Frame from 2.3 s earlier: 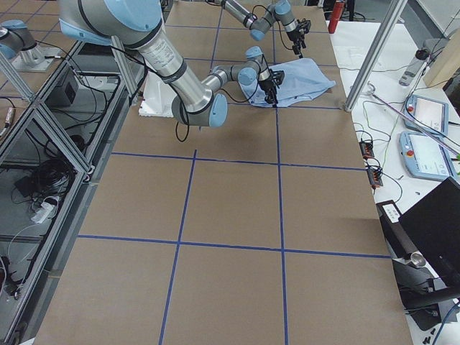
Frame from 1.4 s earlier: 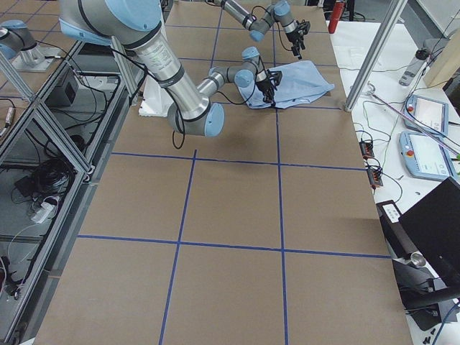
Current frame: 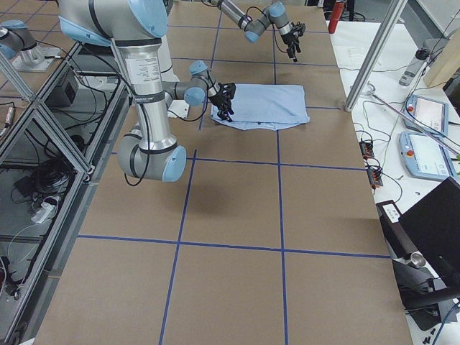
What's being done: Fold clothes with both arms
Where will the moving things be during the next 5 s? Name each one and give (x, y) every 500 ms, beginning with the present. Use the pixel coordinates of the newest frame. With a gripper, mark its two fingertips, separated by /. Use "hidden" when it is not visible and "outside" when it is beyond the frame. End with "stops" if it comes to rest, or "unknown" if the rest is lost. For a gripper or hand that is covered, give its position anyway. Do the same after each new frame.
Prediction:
robot's right gripper: (232, 115)/(230, 122) (219, 107)/(218, 118) (217, 110)/(218, 115) (217, 110)/(219, 113) (216, 110)/(217, 112) (216, 111)/(216, 111) (219, 108)/(219, 108) (215, 120)/(215, 120) (210, 122)/(210, 122) (211, 117)/(210, 122) (225, 108)/(227, 119)

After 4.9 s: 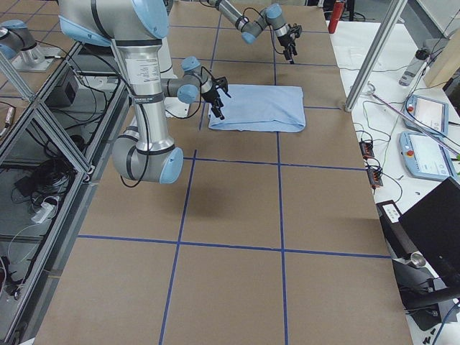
robot's right gripper: (222, 108)/(223, 119) (231, 112)/(233, 122) (230, 118)/(232, 127) (230, 121)/(231, 130) (230, 126)/(232, 133) (230, 124)/(231, 131) (234, 116)/(235, 124) (235, 118)/(236, 124) (236, 120)/(236, 122) (236, 119)/(236, 119) (234, 124)/(234, 124)

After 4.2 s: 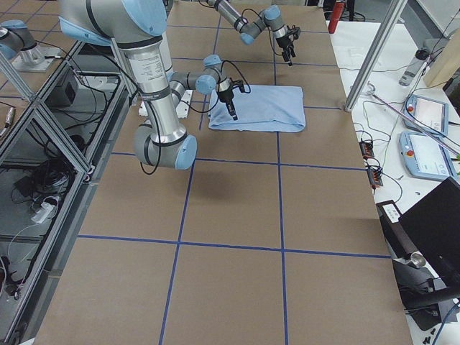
robot's left gripper: (294, 58)/(291, 66) (294, 58)/(291, 66) (294, 58)/(291, 66) (293, 58)/(290, 66) (280, 57)/(277, 63) (246, 58)/(244, 60) (223, 70)/(224, 71) (216, 80)/(218, 80) (215, 85)/(217, 86) stops
robot's right gripper: (236, 119)/(236, 121) (236, 120)/(236, 120) (232, 126)/(232, 127) (231, 118)/(231, 124) (230, 95)/(226, 108) (226, 95)/(220, 110) (226, 97)/(219, 113) stops

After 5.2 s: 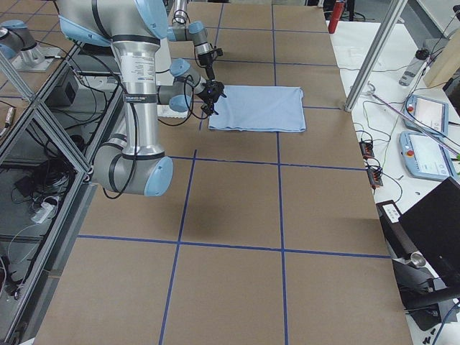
robot's right gripper: (225, 98)/(218, 114) (225, 99)/(218, 114) (225, 99)/(218, 115) (225, 99)/(218, 115) (225, 100)/(218, 116) (225, 100)/(218, 116) (225, 100)/(218, 116) (223, 101)/(215, 116) (217, 103)/(208, 113) (215, 108)/(206, 116) (216, 109)/(207, 117)

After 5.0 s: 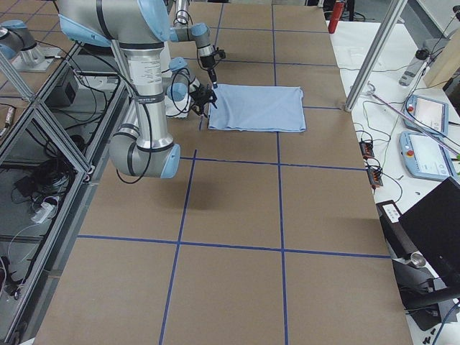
light blue shirt: (258, 109) (258, 109) (258, 109) (258, 109) (258, 109) (258, 109) (249, 105) (237, 100) (228, 96) (233, 98) (238, 99)
robot's left gripper: (216, 89)/(216, 89) (215, 89)/(216, 89) (216, 89)/(216, 89) (216, 89)/(216, 89) (216, 89)/(216, 89) (215, 89)/(216, 89) (215, 87)/(215, 87) (211, 70)/(211, 70) (205, 51)/(205, 51) (216, 57)/(216, 58) (237, 64)/(237, 64)
robot's right gripper: (217, 109)/(208, 117) (218, 109)/(209, 118) (217, 109)/(208, 117) (216, 111)/(207, 119) (216, 112)/(208, 119) (214, 115)/(212, 116) (214, 112)/(214, 113) (209, 95)/(209, 95) (196, 82)/(196, 82) (211, 87)/(210, 88) (232, 95)/(232, 96)

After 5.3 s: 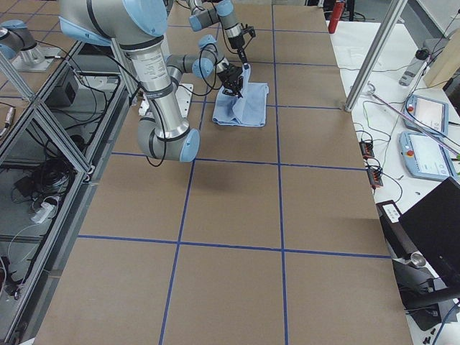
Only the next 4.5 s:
robot's left gripper: (247, 70)/(248, 70) (261, 79)/(261, 79) (265, 83)/(265, 83) (268, 83)/(269, 84) (271, 71)/(271, 78) (271, 68)/(270, 74) (271, 67)/(270, 74) (270, 67)/(270, 74) (270, 68)/(269, 74) (268, 72)/(268, 79)
robot's right gripper: (241, 99)/(241, 99) (250, 103)/(249, 103) (257, 107)/(257, 108) (261, 106)/(258, 109) (257, 97)/(250, 107) (251, 104)/(247, 114) (258, 111)/(255, 120) (282, 122)/(279, 131) (284, 116)/(281, 127) (275, 108)/(273, 118)

